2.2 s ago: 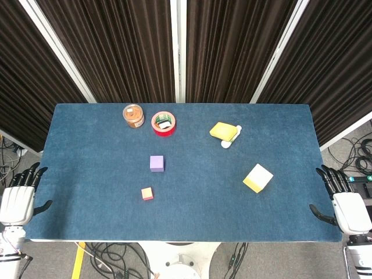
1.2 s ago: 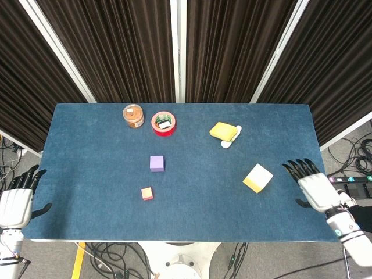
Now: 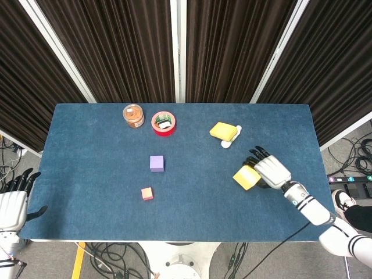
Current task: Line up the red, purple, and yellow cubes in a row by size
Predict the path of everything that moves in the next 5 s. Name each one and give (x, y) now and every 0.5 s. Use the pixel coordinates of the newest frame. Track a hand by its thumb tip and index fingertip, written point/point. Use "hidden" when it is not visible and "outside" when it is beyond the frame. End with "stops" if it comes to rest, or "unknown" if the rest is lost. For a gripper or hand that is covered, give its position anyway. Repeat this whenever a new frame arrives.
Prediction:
yellow cube: (247, 177) (221, 165) (194, 156) (184, 152) (183, 153) (185, 157) (190, 159) (191, 160) (193, 162) stops
left robot hand: (46, 206)/(40, 173) (45, 208)/(38, 174) (44, 210)/(36, 176) (43, 210)/(36, 176) (43, 210)/(36, 176) (44, 209)/(37, 176) (45, 209)/(38, 176) (45, 209)/(39, 176) (45, 209)/(40, 175) (54, 201)/(51, 168) (87, 183)/(90, 155)
right robot hand: (256, 184)/(244, 163) (230, 173)/(218, 151) (202, 166)/(192, 142) (192, 163)/(182, 136) (189, 164)/(179, 132) (191, 167)/(181, 135) (197, 171)/(187, 137) (199, 174)/(188, 140) (201, 177)/(191, 144) (211, 170)/(201, 135) (246, 166)/(239, 127)

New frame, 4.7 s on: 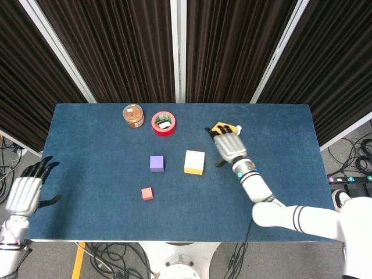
purple cube: (157, 163) (157, 163) (157, 163) (157, 163) (157, 164) (166, 162) (174, 162) (179, 164) stops
left robot hand: (60, 196)/(59, 163) (105, 175)/(111, 149) (136, 171)/(144, 146) (152, 174)/(157, 151) (155, 172)/(158, 155) (163, 170)/(167, 153) (172, 170)/(176, 153) (176, 172)/(180, 155) (177, 171)/(180, 154) (179, 171)/(183, 151) (175, 172)/(184, 144)
right robot hand: (216, 165)/(206, 129) (266, 167)/(261, 126) (290, 170)/(290, 127) (296, 171)/(297, 128) (298, 172)/(301, 129) (300, 173)/(302, 129) (303, 173)/(306, 129) (306, 173)/(310, 129) (307, 172)/(311, 129) (308, 172)/(312, 128) (310, 172)/(315, 129)

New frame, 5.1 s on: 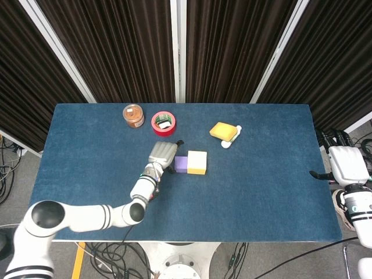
red cube: (147, 194) (147, 194) (147, 194) (147, 194) (148, 188) (155, 173) (163, 165) (168, 165) stops
left robot hand: (174, 173)/(183, 143) (145, 192)/(154, 168) (148, 203)/(155, 183) (146, 202)/(152, 186) (145, 195)/(151, 181) (151, 180)/(158, 166) (161, 172)/(167, 158) (166, 171)/(172, 158) stops
right robot hand: (310, 172)/(316, 129) (307, 174)/(312, 130) (306, 174)/(311, 131) (305, 174)/(310, 130) (304, 173)/(309, 130) (306, 173)/(310, 129) (308, 172)/(314, 128) (305, 177)/(309, 134) (302, 186)/(304, 144) (304, 192)/(306, 151) (306, 192)/(308, 151)

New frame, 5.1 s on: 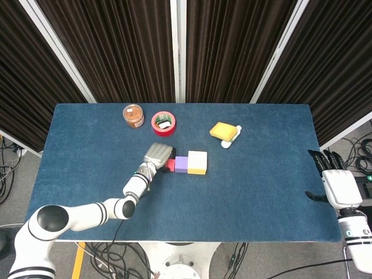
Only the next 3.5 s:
left robot hand: (169, 171)/(174, 158) (167, 174)/(177, 151) (164, 172)/(176, 145) (162, 169)/(174, 142) (167, 170)/(180, 142) (150, 168)/(161, 136) (90, 166)/(87, 131) (59, 194)/(53, 160)
right robot hand: (306, 192)/(309, 151) (307, 192)/(310, 151) (308, 194)/(312, 152) (309, 195)/(314, 153) (311, 195)/(316, 153) (310, 197)/(314, 156) (314, 195)/(316, 162) (313, 199)/(316, 166)

